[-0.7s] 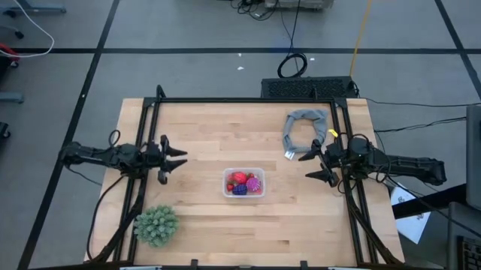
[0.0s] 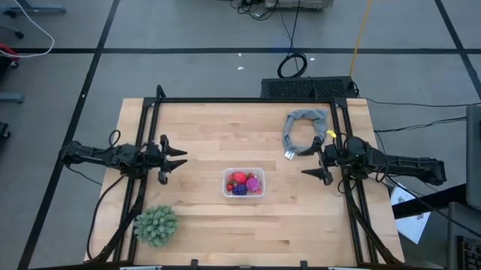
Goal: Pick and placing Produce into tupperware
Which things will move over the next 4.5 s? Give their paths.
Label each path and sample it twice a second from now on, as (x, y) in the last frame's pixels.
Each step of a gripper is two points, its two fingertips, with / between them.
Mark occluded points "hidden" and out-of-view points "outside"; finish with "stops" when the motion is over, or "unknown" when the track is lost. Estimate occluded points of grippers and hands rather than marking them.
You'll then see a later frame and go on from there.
robot's right gripper: (301, 170)/(298, 156) (298, 164)/(297, 150) (298, 161)/(298, 147) (304, 161)/(303, 145) stops

